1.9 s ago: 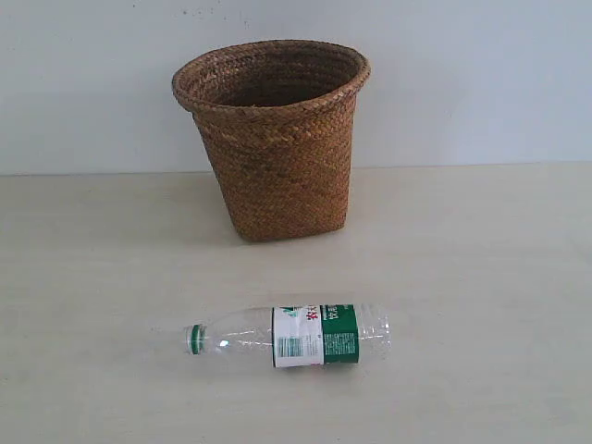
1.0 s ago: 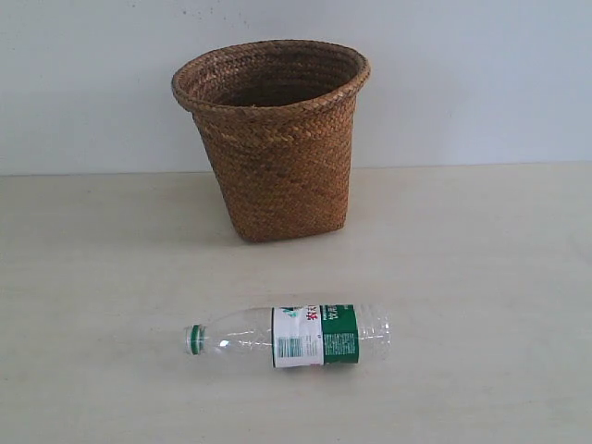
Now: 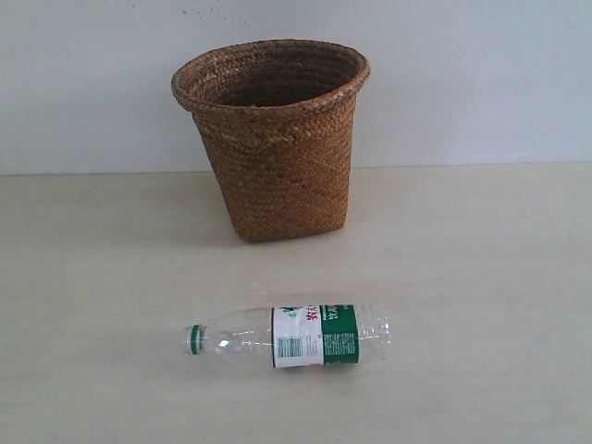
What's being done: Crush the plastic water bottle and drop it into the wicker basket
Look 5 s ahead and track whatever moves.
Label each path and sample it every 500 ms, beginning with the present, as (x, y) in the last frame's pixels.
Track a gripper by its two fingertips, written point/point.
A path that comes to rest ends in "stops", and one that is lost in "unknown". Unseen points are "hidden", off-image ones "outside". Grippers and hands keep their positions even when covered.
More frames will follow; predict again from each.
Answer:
robot's left gripper: outside (50, 214)/(53, 217) (157, 280)/(156, 313) (197, 311)/(186, 375) (209, 312)/(196, 373) (210, 314)/(201, 362) (209, 330)/(202, 362) stops
robot's right gripper: outside (471, 191)/(471, 191) (400, 235)/(401, 234) (393, 253)/(393, 253) (390, 251)/(390, 251) (389, 251)/(390, 250) (366, 266)/(366, 266) (308, 293)/(308, 293) (294, 306)/(295, 306) (279, 300)/(279, 299) (287, 329)/(287, 329)

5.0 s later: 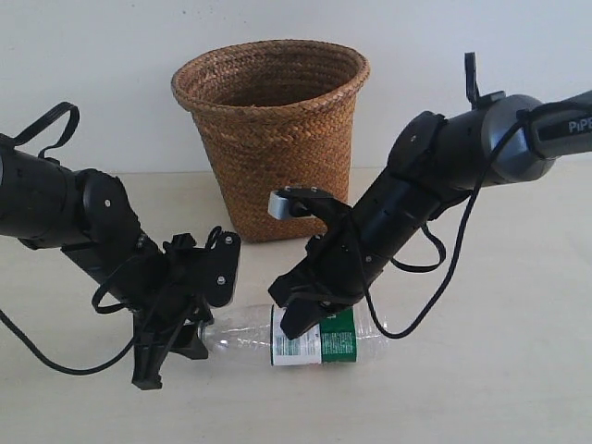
clear plastic water bottle: (293, 335) (290, 327) (292, 325) (294, 324) (296, 323) (297, 327) (297, 332) (301, 335) (307, 337) (307, 335) (305, 319)
robot's left gripper: (210, 326)/(203, 358) (213, 317)/(207, 348) (213, 319)/(208, 350) (217, 321)/(213, 352) (216, 328)/(211, 359) (215, 330)/(210, 360) (215, 330)/(210, 361) (215, 330)/(210, 361) (219, 332)/(215, 363) (219, 332)/(215, 363) (213, 318)/(208, 349)
robot's right gripper: (287, 329)/(287, 329) (292, 334)/(292, 334) (299, 335)/(299, 335) (308, 332)/(308, 332) (292, 300)/(292, 300) (264, 304)/(264, 304) (265, 320)/(265, 320) (284, 331)/(285, 331) (300, 337)/(300, 337) (292, 325)/(292, 325) (370, 204)/(370, 204)

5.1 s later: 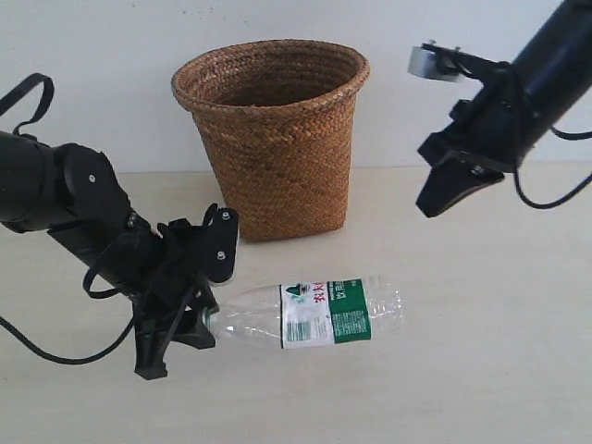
clear plastic water bottle: (305, 315) (312, 281) (311, 57) hidden hidden hidden hidden hidden hidden hidden hidden
robot's left gripper: (215, 311)/(211, 343) (210, 274)/(202, 309) (213, 68)/(218, 101) outside/(218, 83) (188, 35)/(191, 44) (111, 102)/(113, 105) outside outside outside outside outside
robot's right gripper: (421, 209)/(422, 209) (471, 275)/(471, 275) (464, 275)/(464, 275) (454, 268)/(454, 268) (432, 252)/(432, 252) (494, 273)/(495, 273) outside outside outside outside outside

